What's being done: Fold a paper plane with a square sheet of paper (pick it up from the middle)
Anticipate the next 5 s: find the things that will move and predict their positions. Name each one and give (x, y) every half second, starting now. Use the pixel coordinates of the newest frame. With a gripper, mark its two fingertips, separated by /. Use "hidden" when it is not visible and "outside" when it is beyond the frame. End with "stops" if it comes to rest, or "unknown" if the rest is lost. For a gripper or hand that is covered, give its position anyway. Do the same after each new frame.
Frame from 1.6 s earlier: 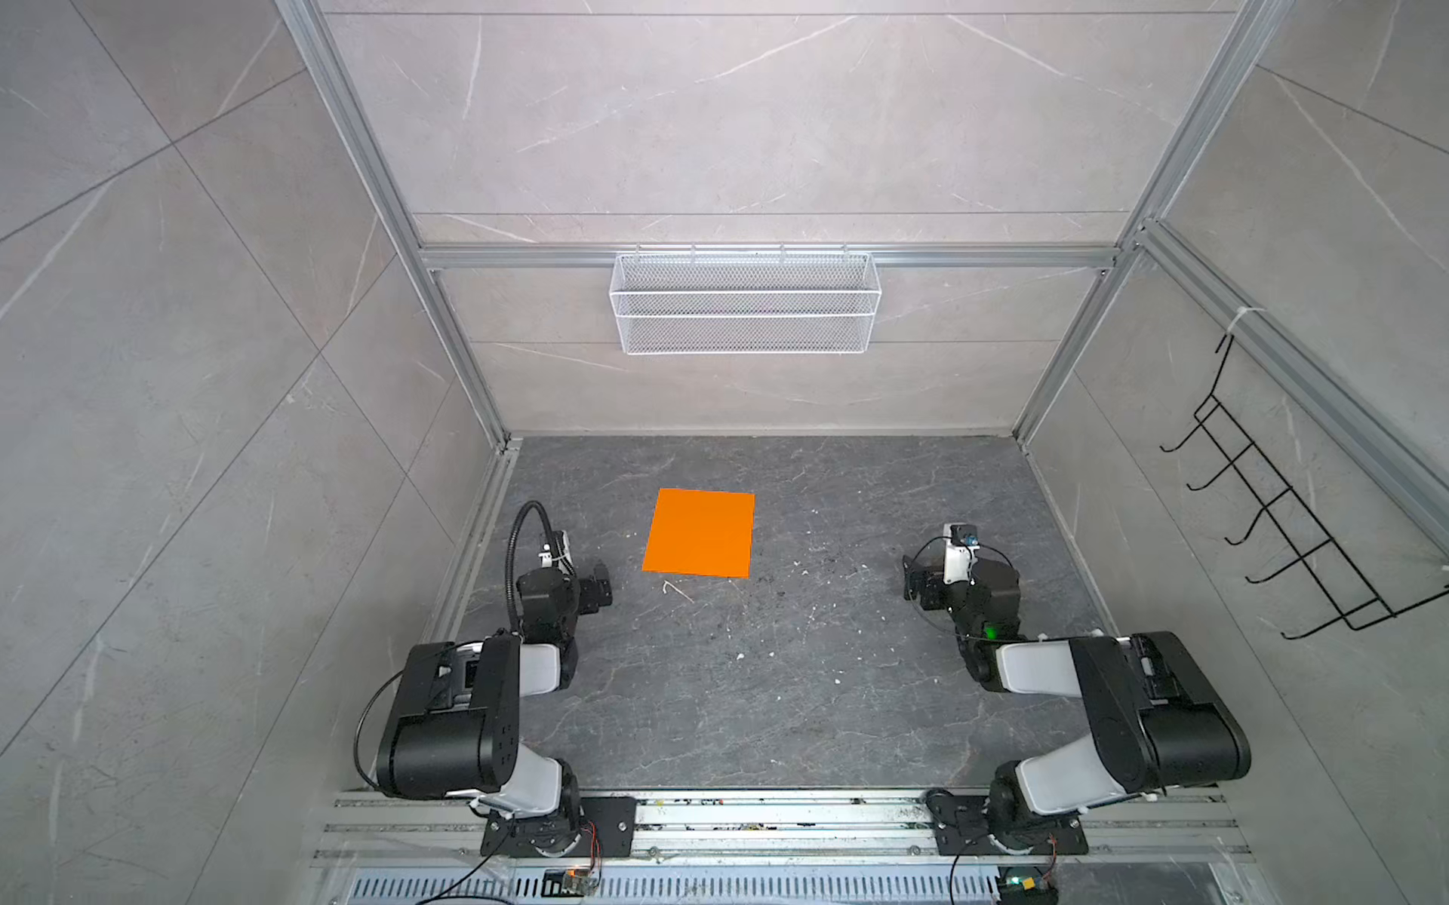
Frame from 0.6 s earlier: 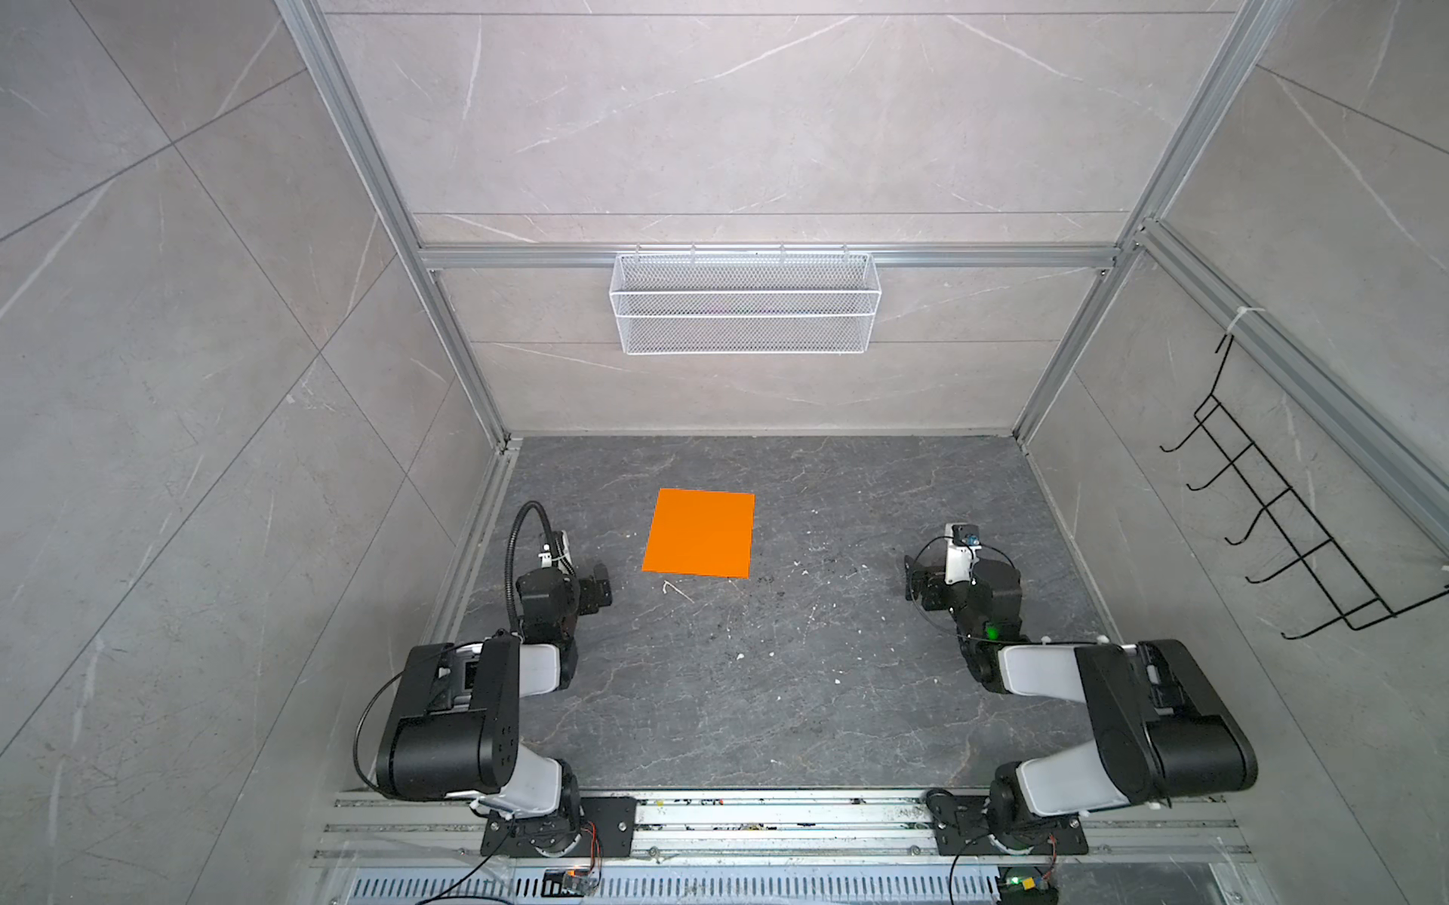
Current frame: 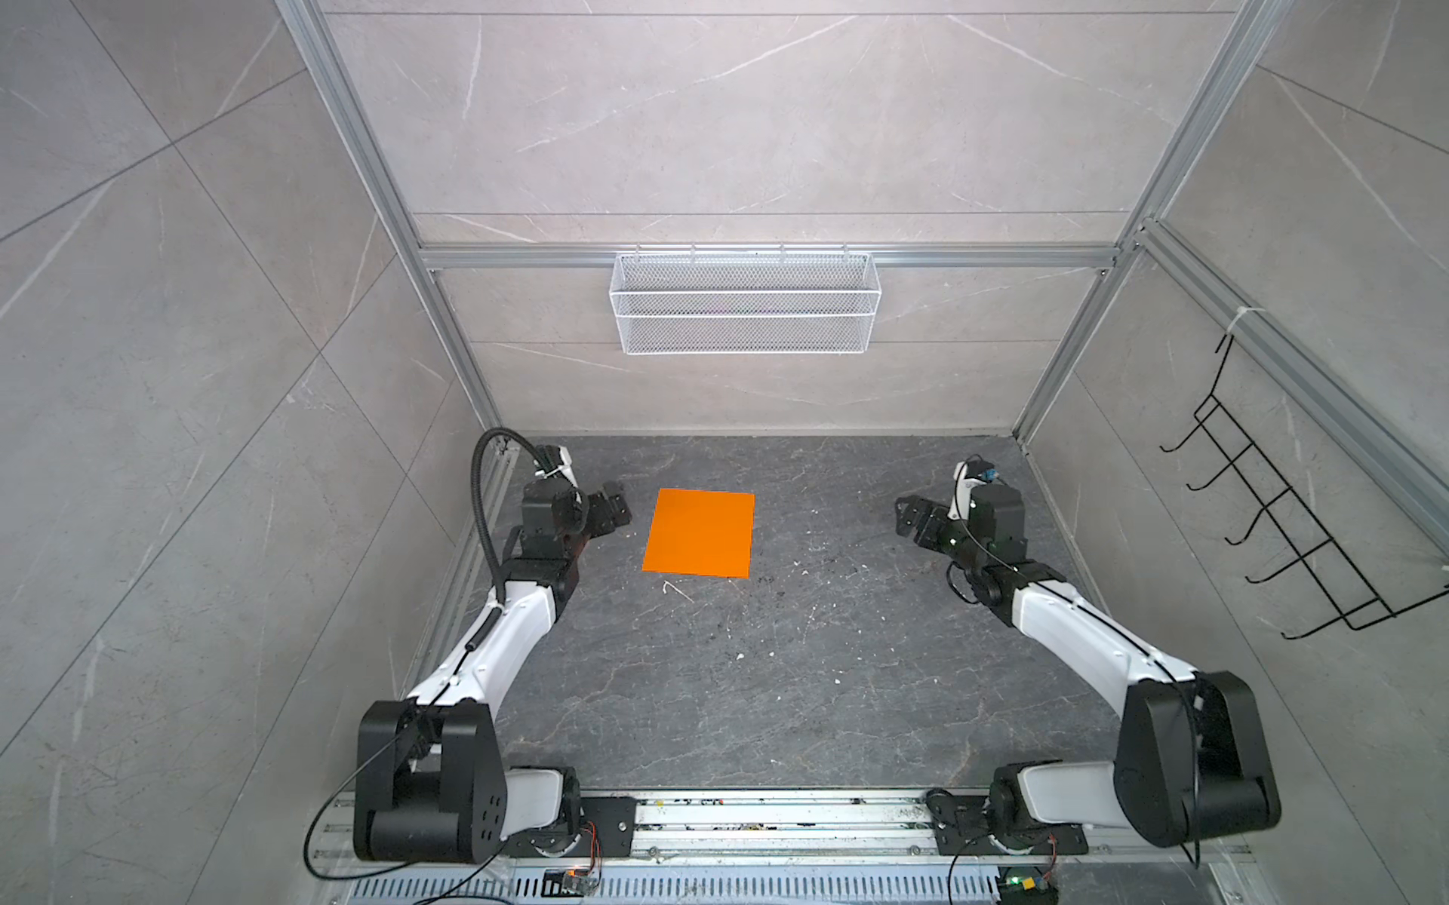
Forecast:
orange paper sheet: (700, 532) (700, 532) (710, 543) (736, 571) (762, 599) (768, 604) (768, 604) (768, 602) stops
left gripper: (629, 518)/(620, 495) (683, 514)/(668, 491) (728, 524)/(709, 501) (758, 556)/(738, 530) (789, 589)/(766, 560) (772, 592)/(770, 560) (742, 598)/(774, 567) (736, 600)/(774, 568) (738, 600)/(772, 568) (738, 600)/(765, 575) (743, 595)/(762, 578)
right gripper: (899, 532)/(897, 502) (855, 546)/(847, 521) (829, 557)/(818, 535) (830, 564)/(819, 544) (831, 571)/(819, 553) (816, 583)/(811, 561) (794, 589)/(801, 565) (788, 591)/(797, 566) (777, 588)/(788, 568) (768, 588)/(777, 575) (768, 590)/(775, 581)

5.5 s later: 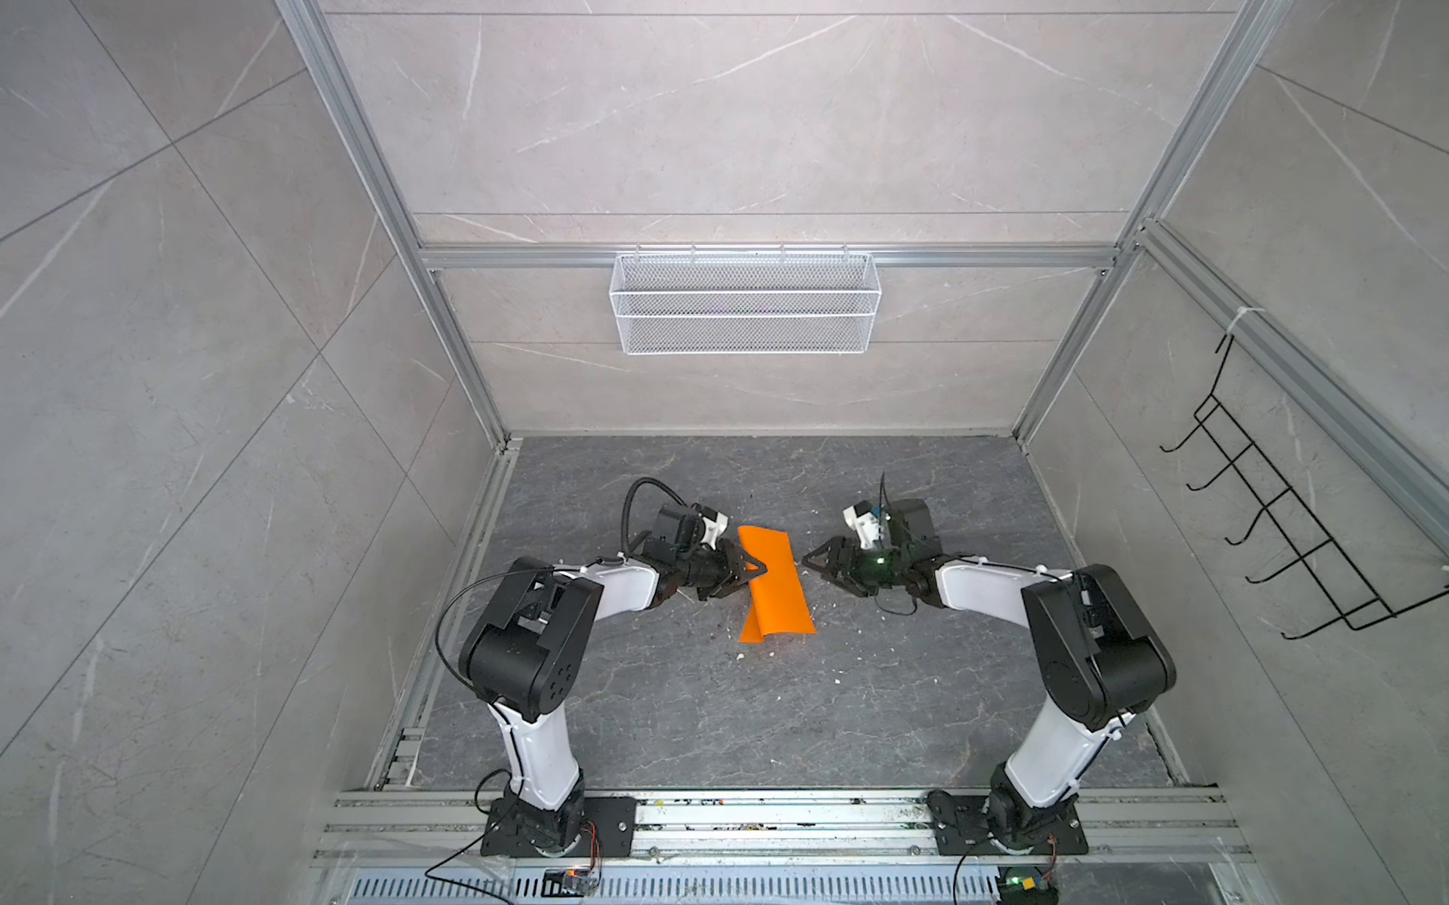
orange paper sheet: (774, 584) (782, 576) (786, 572) (779, 575) (774, 575) (750, 576) (727, 579) (741, 593) stops
left gripper: (758, 577)/(768, 568) (769, 565)/(774, 559) (774, 559)/(777, 554) (768, 561)/(770, 557) (724, 575)/(727, 566) (708, 576)/(711, 567) (692, 577)/(694, 568) (716, 576)/(719, 569) (736, 587)/(738, 581) stops
right gripper: (804, 563)/(806, 557) (799, 563)/(800, 558) (795, 563)/(795, 559) (792, 568)/(792, 561) (756, 570)/(756, 566) (738, 561)/(739, 556) (723, 555)/(725, 551) (744, 577)/(746, 572) (752, 591)/(755, 587) (758, 594)/(760, 589) (770, 585)/(773, 580)

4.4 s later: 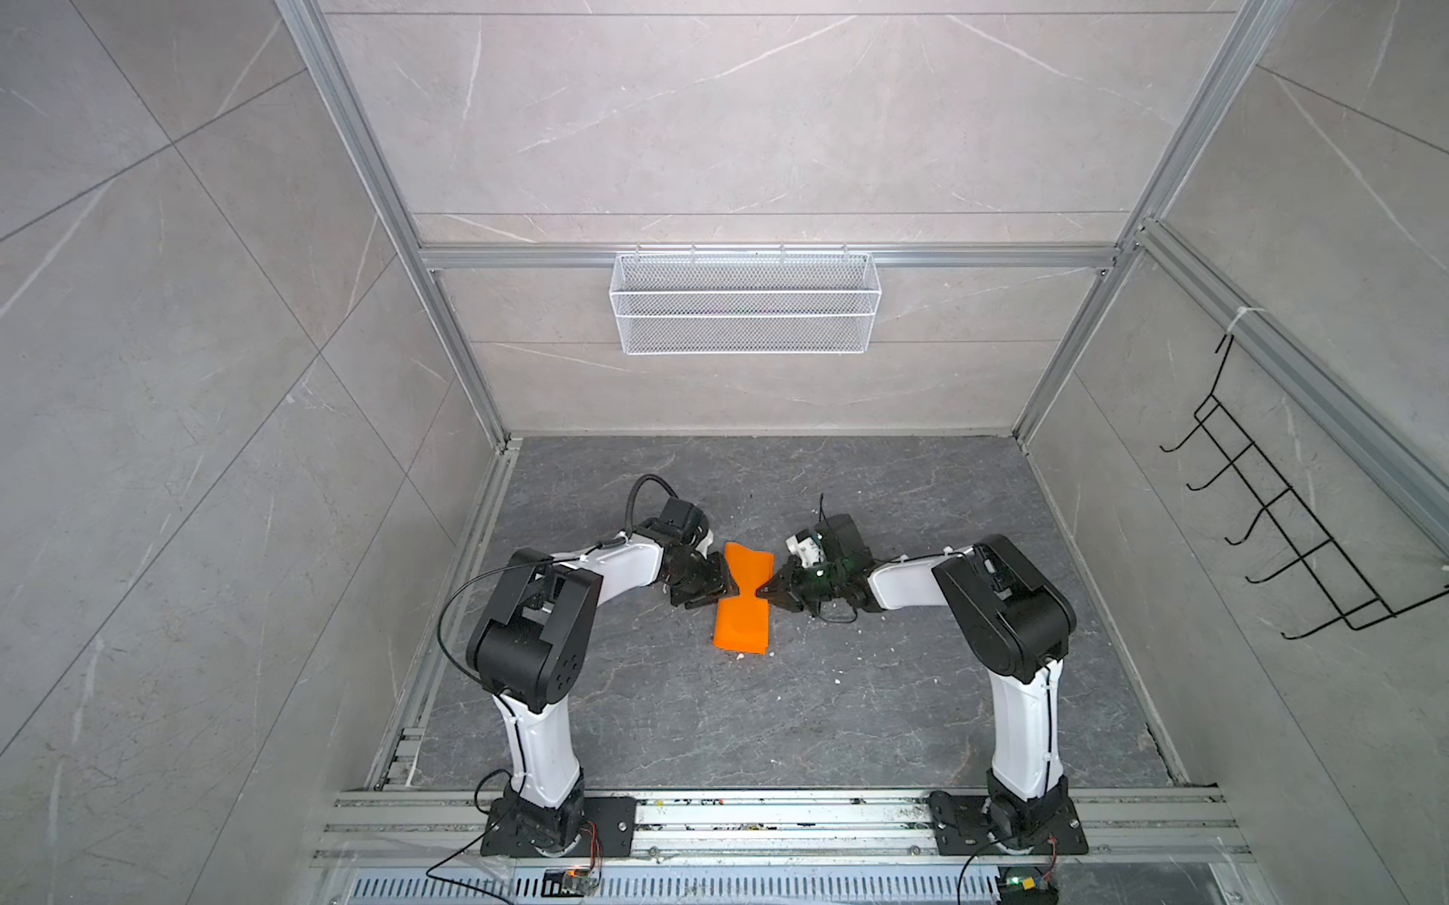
right gripper: (756, 595)/(758, 591) (769, 586)/(771, 581) (781, 577)/(783, 572) (782, 577)/(784, 572) (783, 577)/(785, 572) (783, 577)/(786, 572) (780, 573)/(782, 569) (768, 580)/(771, 575) (760, 591)/(763, 586) stops

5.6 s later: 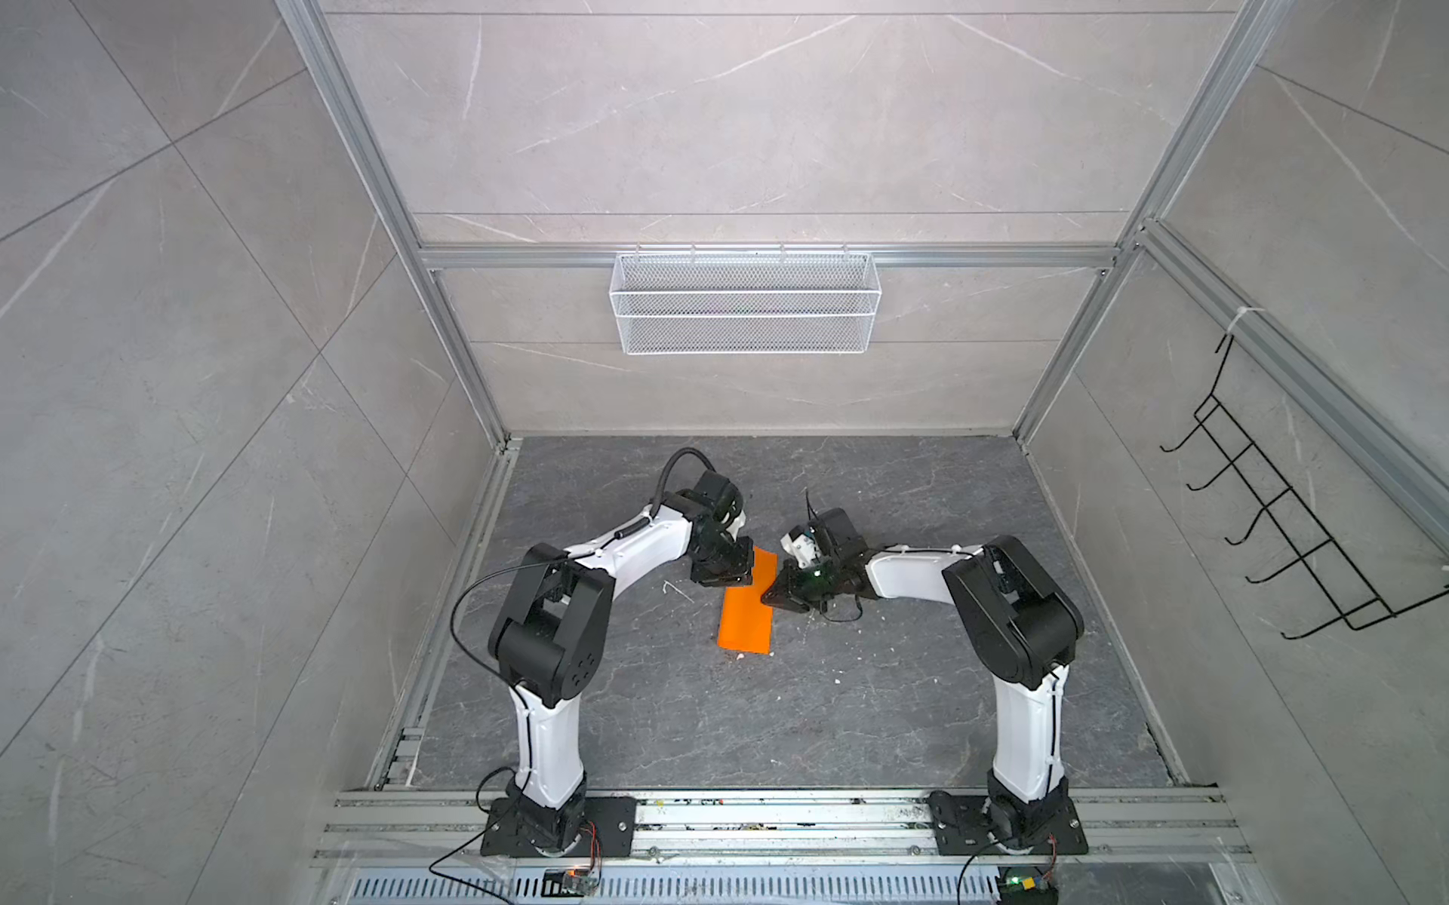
left gripper: (745, 584)/(749, 579) (729, 599)/(734, 594) (720, 603)/(725, 598) (715, 602)/(720, 597) (722, 621)/(727, 616) (714, 624)/(719, 619) (720, 620)/(724, 615) (718, 630)/(723, 625) stops

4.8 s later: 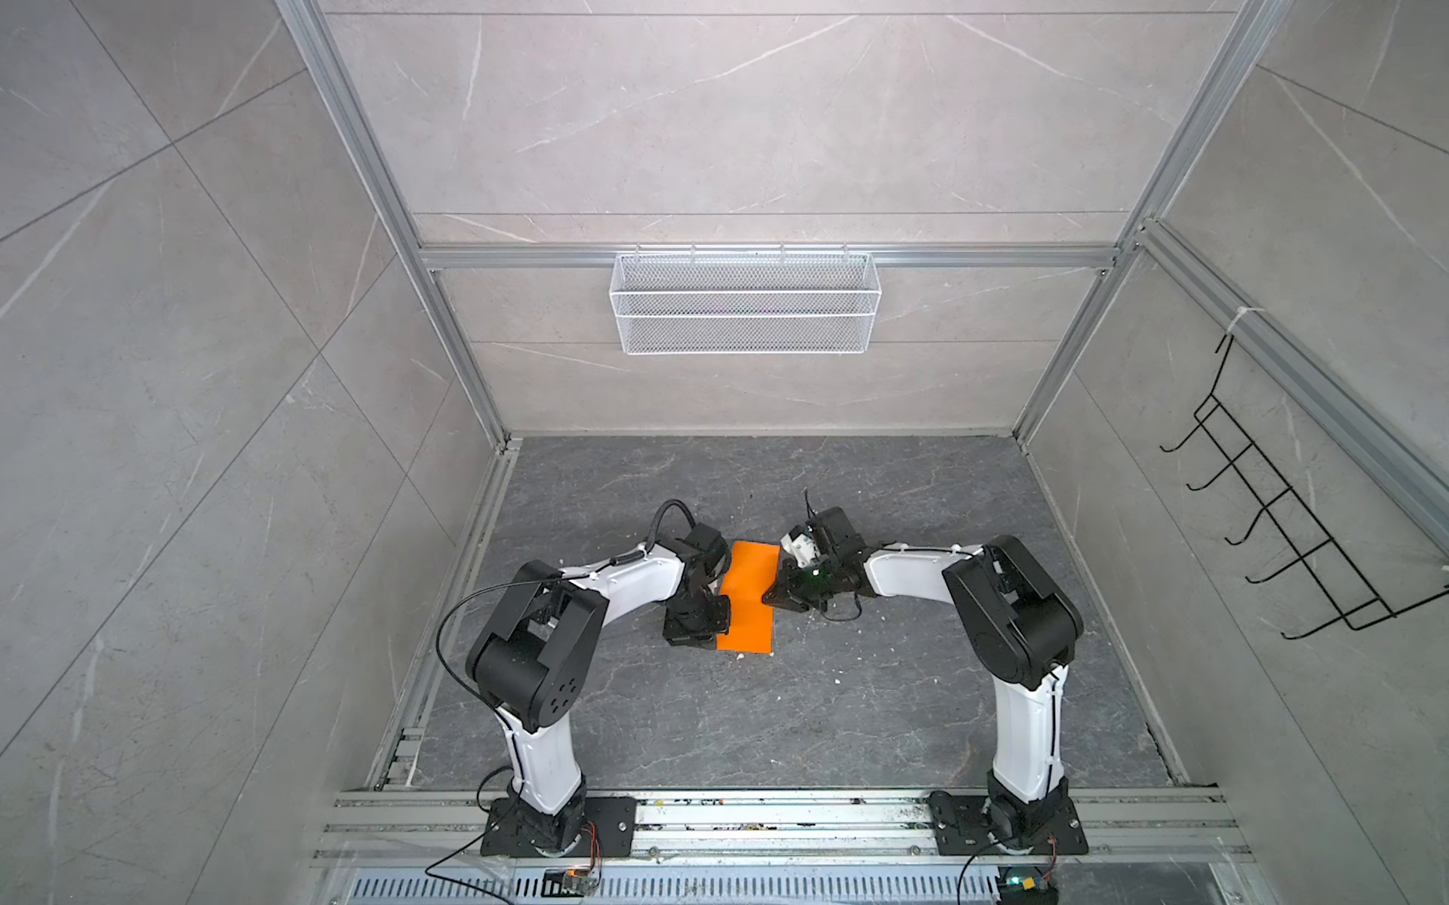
left gripper: (713, 647)/(718, 643) (711, 621)/(715, 617) (724, 597)/(729, 592) (724, 584)/(729, 579) (711, 581)/(715, 576) (728, 569)/(733, 564) (721, 571)/(726, 566) (709, 562)/(713, 557) (709, 553)/(713, 548) stops

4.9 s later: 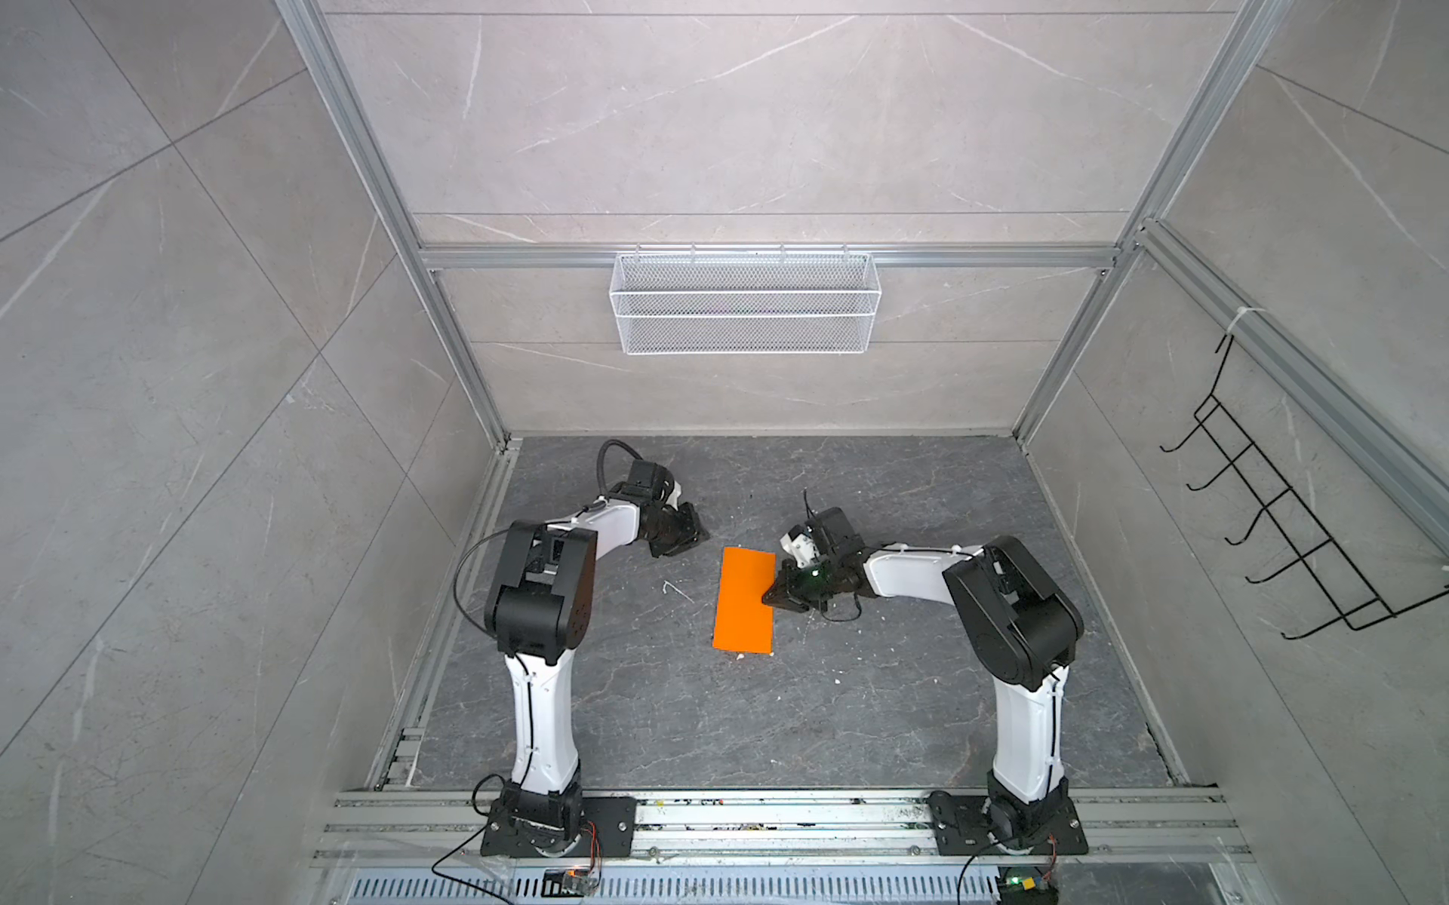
orange paper sheet: (745, 600) (746, 598) (762, 593) (785, 582) stops
left gripper: (704, 538)/(709, 534) (721, 584)/(726, 578) (756, 610)/(760, 604) (790, 606)/(794, 601) (779, 592)/(784, 587) (768, 581)/(772, 576) stops
right gripper: (761, 602)/(763, 597) (762, 578)/(764, 573) (783, 563)/(785, 558) (815, 568)/(818, 561) (804, 582)/(806, 576) (779, 594)/(782, 589) stops

